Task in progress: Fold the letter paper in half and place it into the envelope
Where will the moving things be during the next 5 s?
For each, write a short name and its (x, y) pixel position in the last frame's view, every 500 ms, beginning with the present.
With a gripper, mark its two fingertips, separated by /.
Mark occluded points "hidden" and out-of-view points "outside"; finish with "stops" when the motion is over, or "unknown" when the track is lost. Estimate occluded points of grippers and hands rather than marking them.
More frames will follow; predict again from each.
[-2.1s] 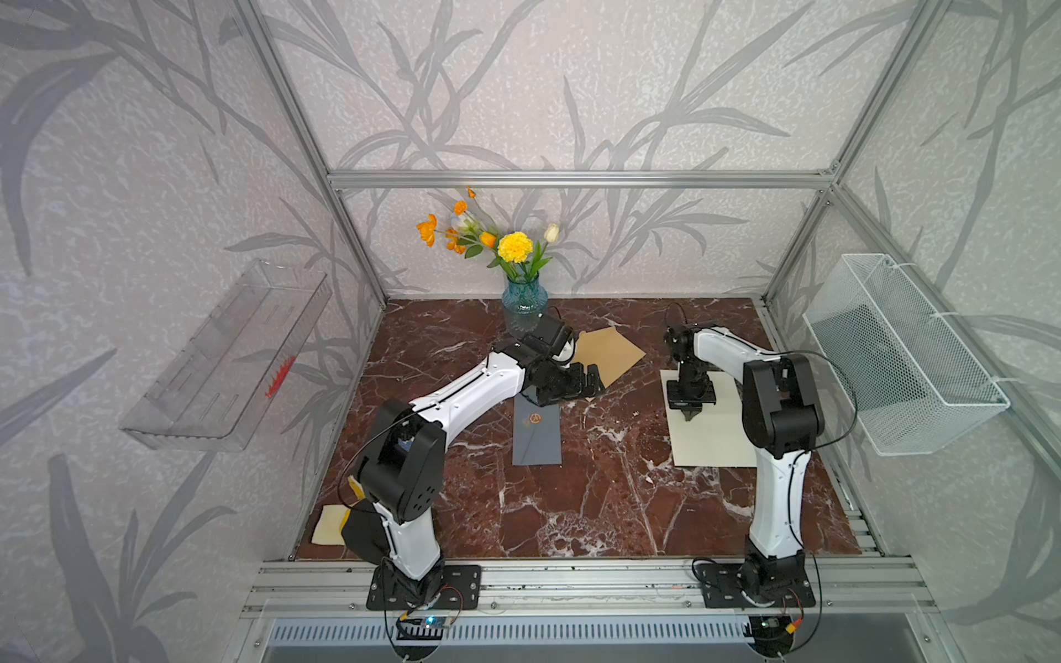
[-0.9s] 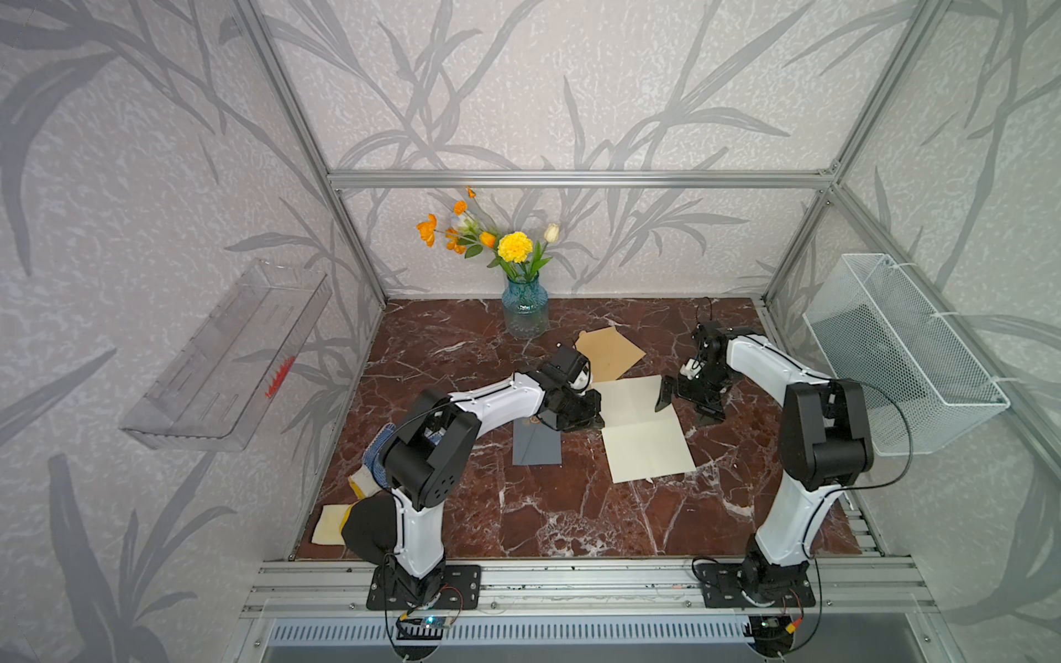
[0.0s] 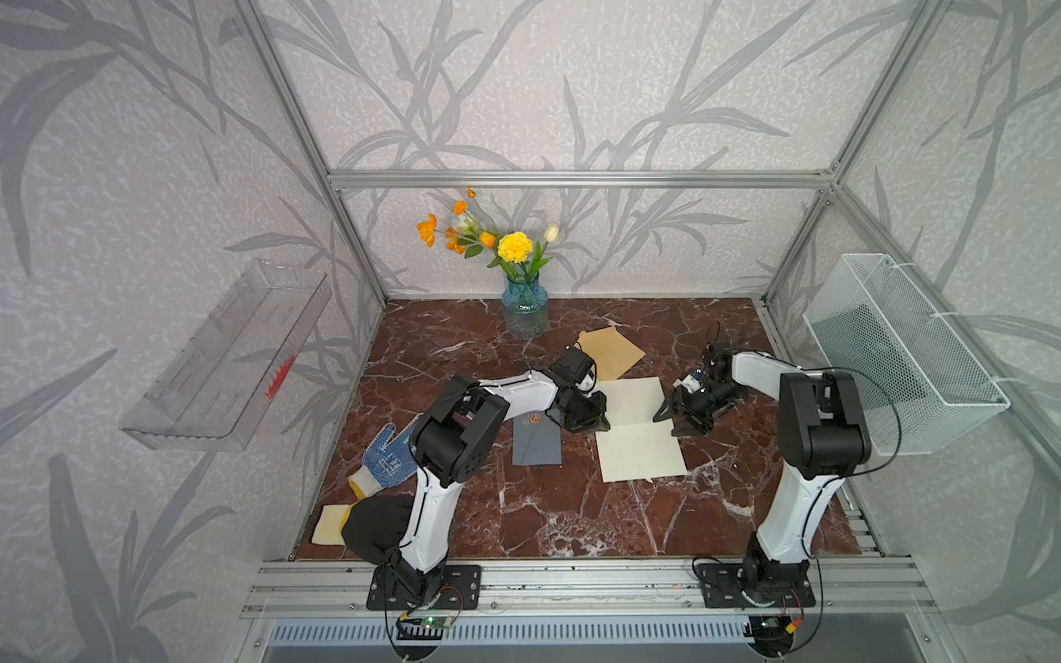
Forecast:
cream letter paper: (640, 429) (640, 429) (640, 429) (634, 432) (633, 428) (634, 420) (628, 416) (616, 415) (620, 408) (625, 411) (632, 404)
robot's left gripper: (609, 428)/(610, 428) (607, 431)/(608, 431) (608, 431)/(608, 431) (608, 431)/(609, 431) (609, 431)/(610, 430) (581, 417)/(610, 401) (582, 395)/(601, 367) (598, 396)/(612, 365) (604, 397)/(611, 380) (608, 396)/(613, 380) (611, 391)/(615, 379)
robot's right gripper: (654, 421)/(671, 434) (664, 421)/(687, 435) (657, 416)/(679, 429) (660, 430)/(667, 435) (659, 439)/(663, 442) (661, 414)/(662, 414) (651, 390)/(651, 390) (619, 395)/(620, 395) (633, 390)/(634, 390) stops

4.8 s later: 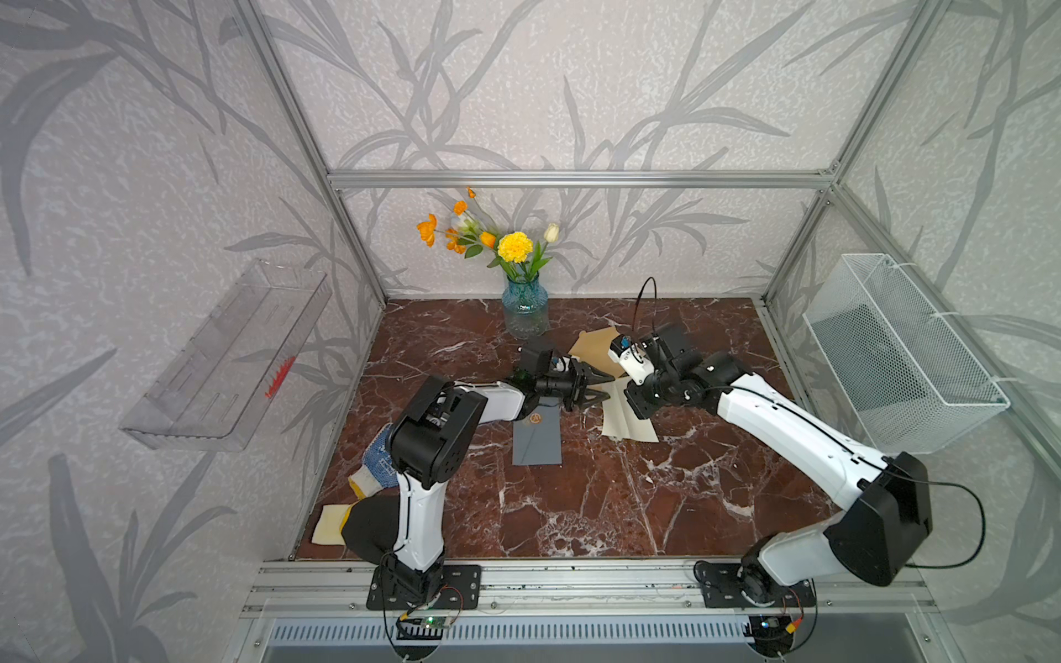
cream letter paper: (628, 411) (637, 394) (638, 393) (638, 394) (640, 386) (630, 402) (605, 412) (568, 418) (553, 428) stops
robot's left gripper: (610, 396)/(614, 380) (614, 384)/(615, 382) (609, 390)/(613, 376) (603, 393)/(614, 356) (611, 393)/(616, 376) (613, 385)/(613, 384) (580, 380)/(580, 379) (545, 400)/(545, 400) (536, 412)/(542, 402) (525, 424)/(543, 393) (523, 423)/(541, 391)
robot's right gripper: (627, 395)/(628, 394) (631, 386)/(632, 386) (634, 388)/(635, 387) (632, 397)/(633, 396) (625, 397)/(626, 396) (622, 405)/(640, 382) (626, 382)/(666, 358) (579, 352)/(617, 345) (575, 349)/(604, 349) (566, 337)/(591, 337) (579, 336)/(588, 335)

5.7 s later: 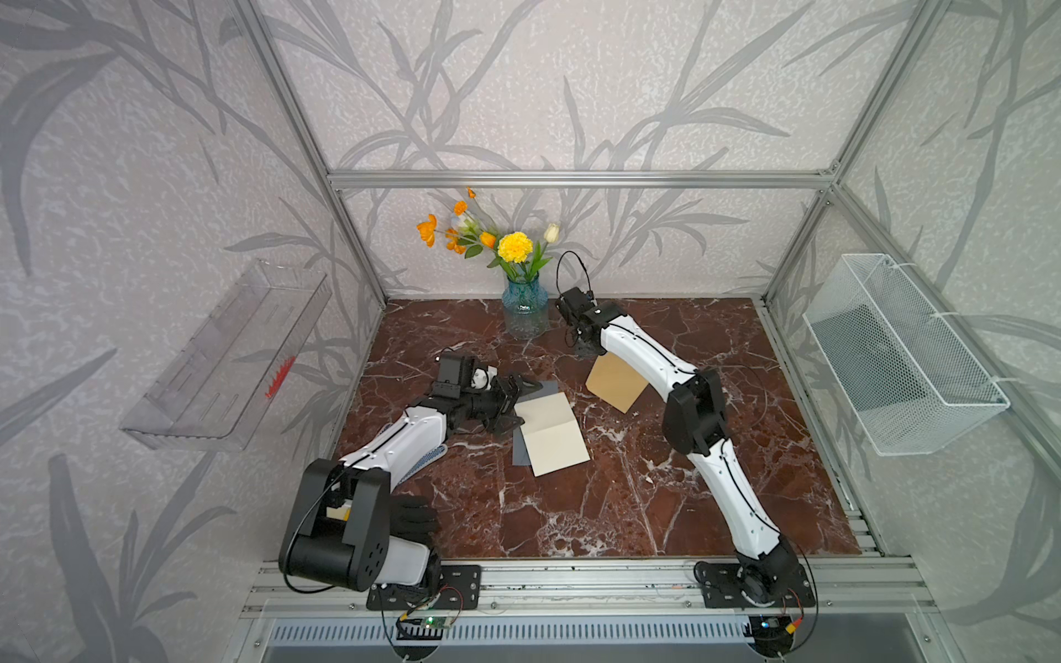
brown envelope: (618, 380) (618, 380) (618, 380) (633, 366) (628, 368) (607, 355) (585, 341) (564, 328) (579, 345) (594, 361) (601, 370)
robot's left gripper: (523, 419)/(540, 386) (551, 394)/(563, 361) (548, 400)/(561, 366) (542, 406)/(555, 371) (548, 392)/(565, 360) (577, 390)/(605, 380) (580, 383)/(609, 381) (586, 381)/(590, 381) (564, 378)/(578, 378) (563, 370)/(604, 369) (581, 372)/(614, 374)
robot's right gripper: (598, 342)/(599, 342) (602, 340)/(632, 340) (595, 356)/(620, 355) (609, 358)/(610, 358) (615, 349)/(616, 349) (602, 339)/(603, 339) (596, 341)/(597, 341) (587, 339)/(588, 340) (590, 342)/(591, 343) (598, 348)/(599, 348) (600, 348)/(601, 349)

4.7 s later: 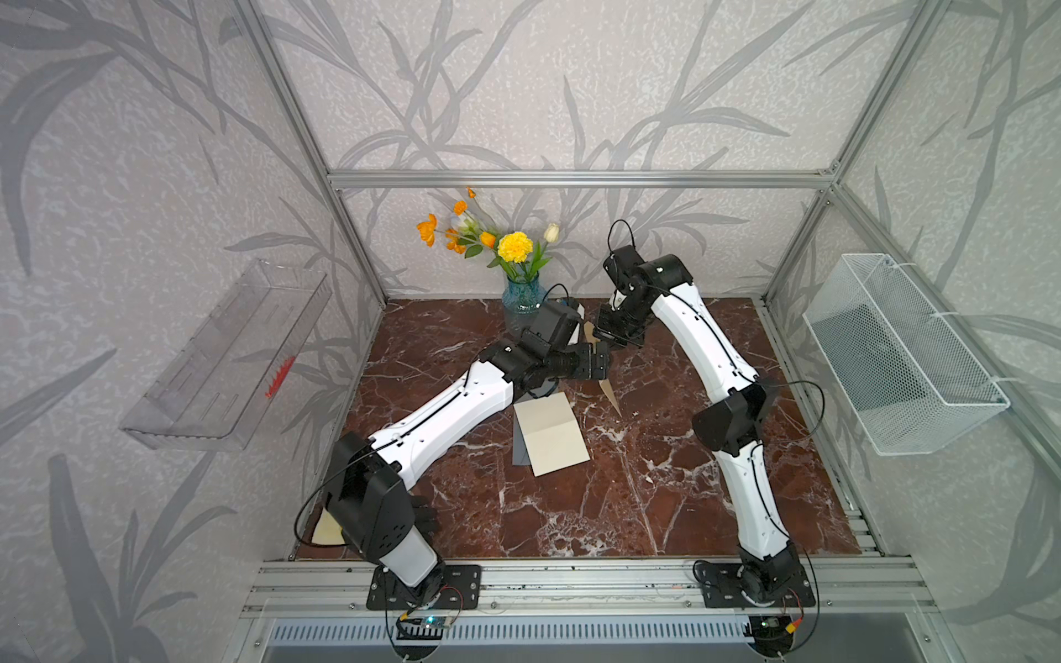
brown envelope: (600, 368) (602, 371) (606, 373) (597, 372) (580, 359) (583, 345) (580, 342) (576, 341) (574, 334) (545, 344) (517, 371)
robot's left gripper: (573, 361)/(612, 360) (587, 373)/(614, 375) (597, 374)/(600, 374) (586, 371)/(587, 371) (560, 368)/(561, 367) (565, 354)/(566, 353) (555, 363)/(566, 346) (570, 360)/(575, 349) (575, 356)/(576, 353) (556, 355)/(556, 354) (516, 399)/(516, 399)
robot's right gripper: (600, 349)/(601, 349) (603, 349)/(604, 349) (603, 349)/(604, 349) (594, 337)/(634, 353) (601, 368)/(629, 396) (593, 341)/(602, 356) (595, 339)/(595, 339) (591, 343)/(592, 344) (593, 334)/(594, 334) (589, 337)/(602, 358) (585, 383)/(607, 402)

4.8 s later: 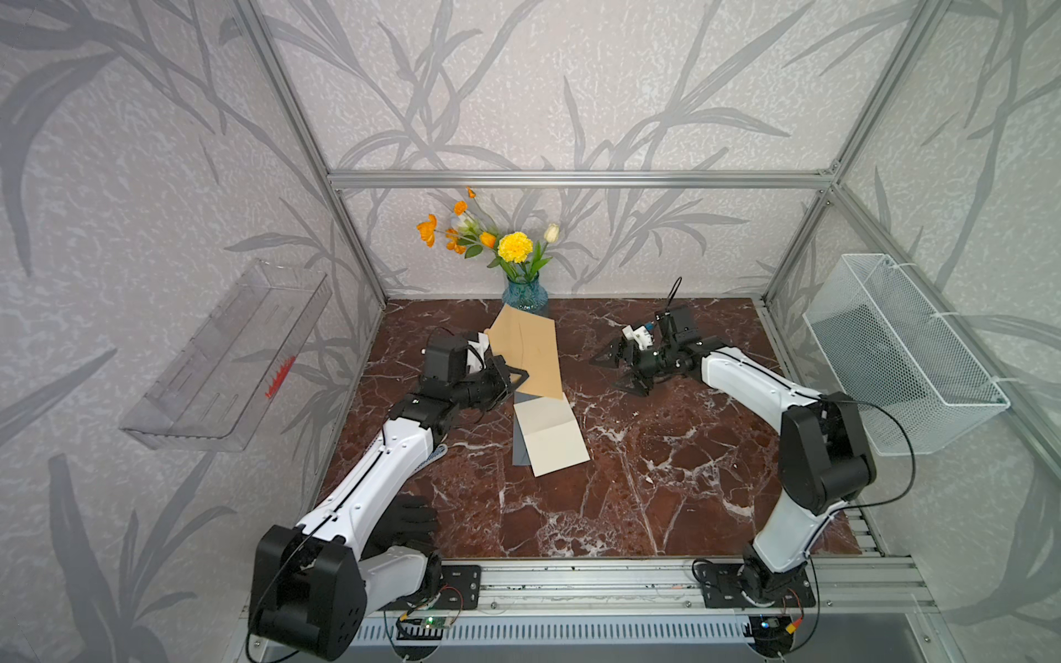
cream letter paper: (552, 434) (552, 434) (551, 437) (550, 441) (540, 440) (541, 440) (543, 439) (560, 389) (574, 403) (570, 405) (564, 407)
brown envelope: (524, 351) (507, 400) (507, 418) (511, 428) (512, 433) (513, 435) (515, 431) (507, 361) (509, 385) (515, 407) (515, 408)
robot's left gripper: (527, 375)/(527, 374) (505, 425)/(506, 424) (503, 442)/(503, 442) (503, 449)/(504, 448) (504, 452)/(505, 452) (504, 457)/(505, 457) (506, 454)/(507, 453) (504, 386)/(505, 386) (504, 407)/(505, 407) (501, 420)/(506, 419) (500, 419)/(500, 419)
robot's right gripper: (590, 362)/(610, 384) (579, 405)/(598, 418) (572, 414)/(590, 424) (564, 430)/(578, 440) (564, 441)/(567, 443) (555, 429)/(562, 434) (559, 434)/(560, 435) (561, 384)/(562, 384) (574, 392)/(575, 392) (569, 397)/(570, 397) (565, 397)/(566, 398)

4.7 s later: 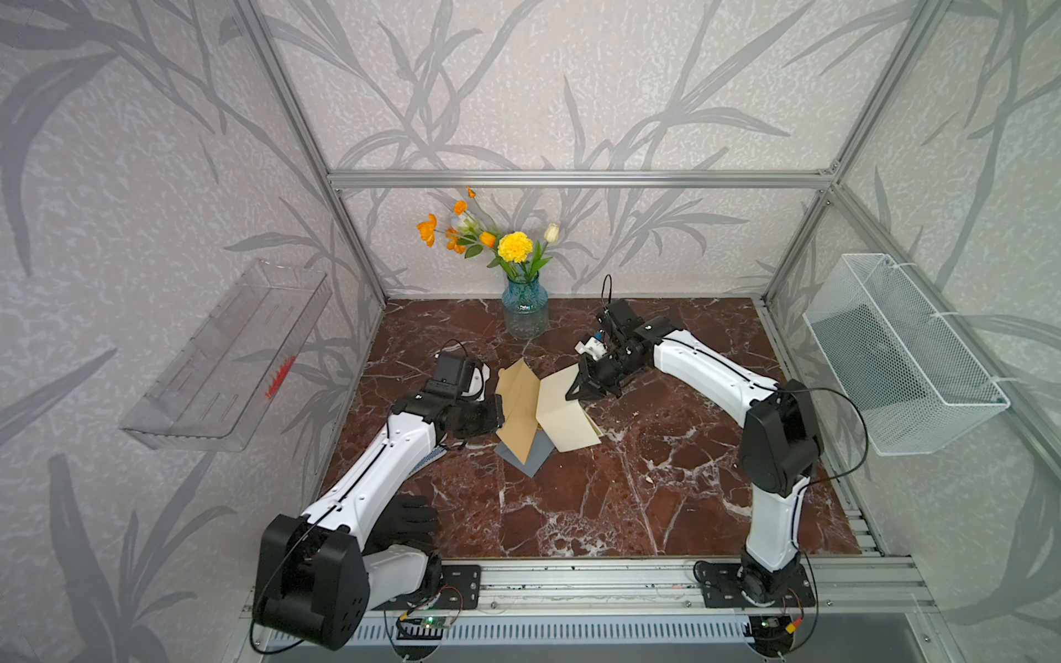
cream letter paper: (567, 409) (562, 406) (557, 403) (563, 400) (576, 387) (567, 375) stops
brown envelope: (517, 409) (514, 407) (511, 405) (518, 414) (530, 430) stops
robot's left gripper: (503, 420)/(504, 420) (494, 416)/(495, 416) (501, 416)/(502, 416) (503, 422)/(504, 422) (492, 423)/(529, 407) (531, 415)/(553, 381) (546, 392)/(556, 358) (545, 375)/(549, 359) (544, 370)/(544, 369) (556, 367)/(556, 366) (558, 364)/(559, 363)
robot's right gripper: (567, 398)/(568, 398) (562, 395)/(562, 396) (551, 381)/(551, 382) (577, 389)/(578, 390) (585, 380)/(586, 380) (573, 371)/(574, 371) (562, 370)/(562, 371) (556, 377)/(556, 377) (577, 360)/(592, 382) (575, 366)/(586, 392) (563, 371)/(565, 376)

